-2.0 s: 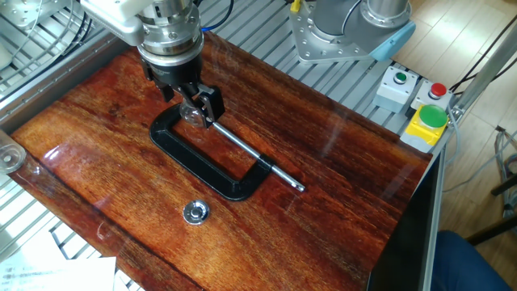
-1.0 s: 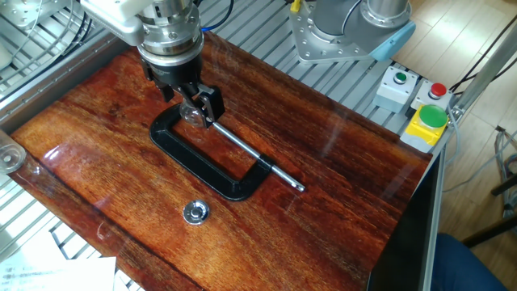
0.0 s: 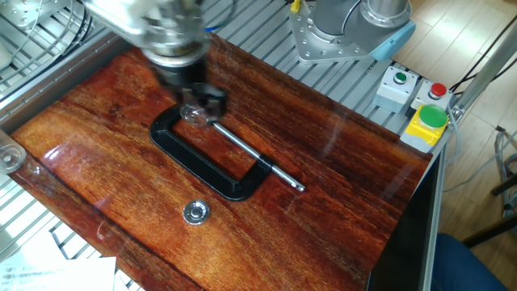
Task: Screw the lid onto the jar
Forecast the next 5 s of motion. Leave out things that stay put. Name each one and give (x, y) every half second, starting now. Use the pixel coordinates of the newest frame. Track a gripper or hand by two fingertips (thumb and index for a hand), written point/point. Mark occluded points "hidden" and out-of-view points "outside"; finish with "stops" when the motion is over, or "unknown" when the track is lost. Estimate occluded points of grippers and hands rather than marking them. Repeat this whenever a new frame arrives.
gripper: (195, 113)/(195, 113) (240, 126)/(239, 126) (241, 127)/(240, 127) (209, 137)/(208, 136) (197, 134)/(196, 133) (194, 136)/(193, 136) (191, 139)/(190, 139) (188, 172)/(188, 172) (210, 193)/(185, 187) (214, 205)/(188, 200) (212, 210)/(186, 206)

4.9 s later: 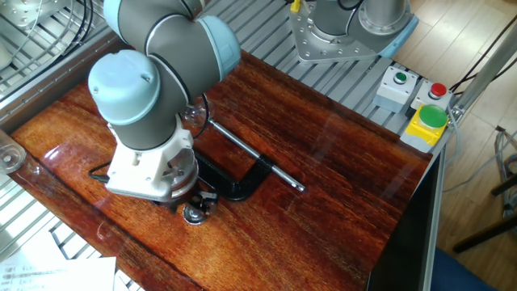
round silver metal lid: (195, 212) (195, 212) (195, 212) (194, 211) (189, 209) (198, 212) (200, 213) (200, 213) (197, 206) (185, 183) (168, 133)
gripper: (207, 215)/(179, 211) (210, 220)/(181, 215) (213, 220)/(185, 216) (213, 219)/(184, 216) (211, 218)/(182, 215) (215, 219)/(185, 216) (217, 219)/(187, 216) (214, 219)/(189, 217) (207, 214)/(195, 212) (191, 195)/(190, 195) (172, 149)/(171, 149)

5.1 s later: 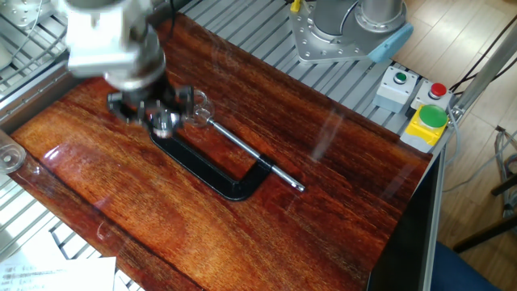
round silver metal lid: (164, 122) (165, 103) (170, 100) (178, 99) (180, 98) (189, 94) (195, 94) (195, 95) stops
human hand on the left: outside outside outside outside outside outside outside (406, 230)/(385, 212) (346, 203)/(329, 178) (287, 201)/(264, 187) (265, 195)/(242, 186)
human hand on the right: outside outside outside outside outside outside outside (414, 251)/(351, 238) (357, 205)/(304, 184) (322, 164)/(291, 150) (309, 150)/(284, 141)
gripper: (168, 129)/(167, 129) (170, 106)/(169, 106) (171, 104)/(170, 104) (181, 102)/(180, 102) (182, 102)/(182, 102) (192, 99)/(191, 100) (198, 99)/(197, 99) (198, 101)/(197, 101) (198, 102)/(197, 102) (197, 102)/(196, 103) (199, 102)/(191, 103)

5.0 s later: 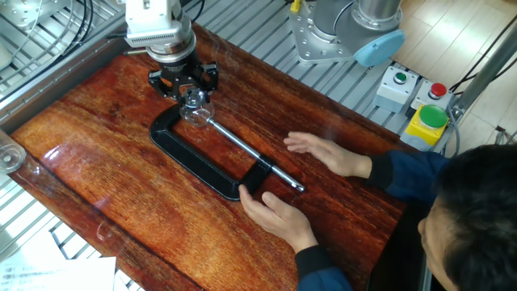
human hand on the left: (265, 195)/(242, 186) (265, 193)/(246, 183) (265, 192)/(250, 182) (265, 190)/(251, 181) (265, 189)/(252, 180) (266, 188)/(253, 179) (266, 188)/(254, 179) (266, 187)/(254, 178) stops
human hand on the right: (309, 150)/(284, 141) (309, 154)/(284, 145) (309, 156)/(284, 147) stops
gripper: (199, 102)/(192, 103) (207, 99)/(185, 103) (210, 97)/(181, 104) (212, 98)/(182, 105) (212, 99)/(183, 105) (211, 100)/(183, 105) (211, 98)/(184, 104) (207, 99)/(189, 103) (202, 101)/(190, 103) (197, 102)/(190, 103) (204, 102)/(183, 104)

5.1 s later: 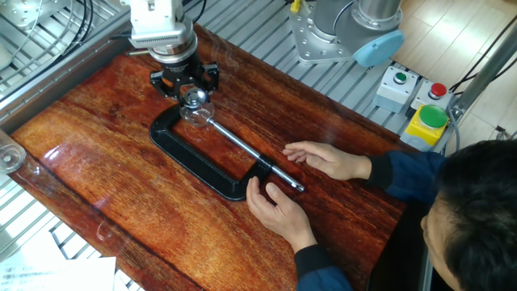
round silver metal lid: (195, 99) (192, 99) (187, 100) stops
gripper: (205, 101)/(180, 105) (203, 101)/(174, 105) (196, 101)/(165, 103) (198, 102)/(165, 103) (202, 101)/(168, 103) (205, 100)/(171, 108) (202, 96)/(172, 109) (201, 93)/(176, 107) (196, 95)/(178, 106) (193, 97)/(180, 104) (196, 97)/(183, 103)

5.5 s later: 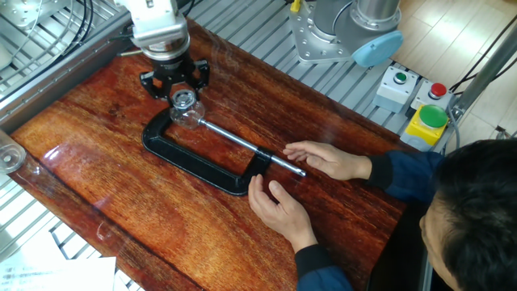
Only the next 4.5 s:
gripper: (197, 98)/(182, 102) (196, 96)/(179, 98) (192, 98)/(171, 99) (201, 98)/(164, 99) (204, 99)/(165, 101) (203, 94)/(171, 106) (200, 88)/(176, 112) (191, 87)/(175, 113) stops

